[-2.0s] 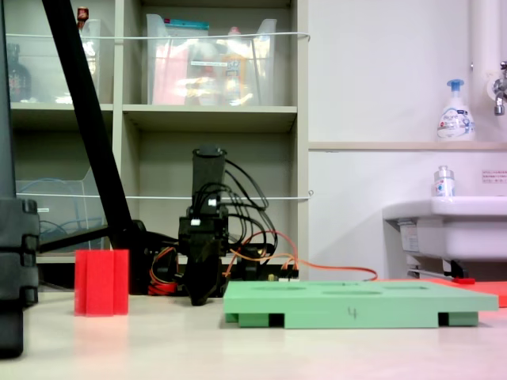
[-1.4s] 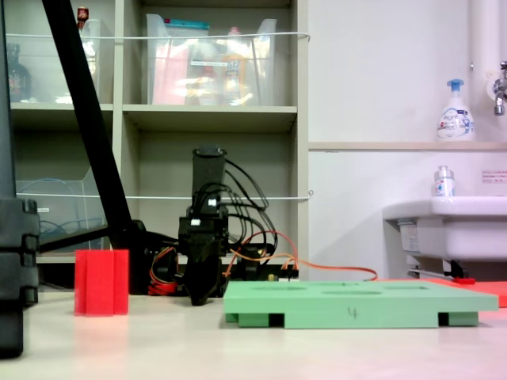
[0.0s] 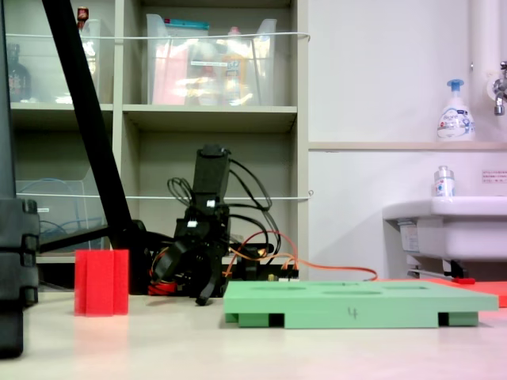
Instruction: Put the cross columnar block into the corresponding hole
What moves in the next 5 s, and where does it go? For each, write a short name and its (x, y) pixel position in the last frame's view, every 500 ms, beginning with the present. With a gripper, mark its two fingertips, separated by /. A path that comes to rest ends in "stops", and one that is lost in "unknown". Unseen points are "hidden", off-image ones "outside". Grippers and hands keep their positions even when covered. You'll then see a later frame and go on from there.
red cross-shaped block: (101, 283) (101, 283) (101, 283) (101, 283) (99, 283) (93, 283) (97, 278) (100, 259) (178, 228) (279, 230) (313, 247)
black robot gripper: (162, 279)/(201, 303) (143, 243)/(194, 267) (117, 199)/(181, 234) (81, 214)/(158, 249) (46, 246)/(132, 280) (41, 259)/(125, 294) (62, 262)/(128, 280) (76, 245)/(136, 257) (154, 215)/(214, 226) (252, 222)/(311, 226) (285, 238)/(344, 243)

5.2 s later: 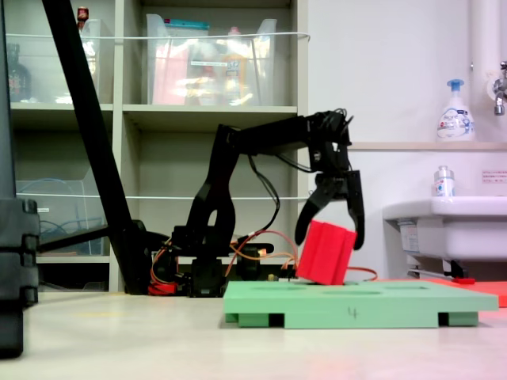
red cross-shaped block: (326, 253) (339, 258) (340, 261) (340, 263) (341, 266) (338, 271) (334, 278) stops
black robot gripper: (299, 244)/(357, 249) (311, 249)/(369, 254) (305, 244)/(372, 258) (299, 239)/(374, 262) (293, 234)/(376, 266) (291, 230)/(374, 262) (282, 202)/(361, 232) (240, 105)/(292, 123) (175, 112)/(190, 118) (179, 224)/(197, 228) (202, 304)/(207, 304)

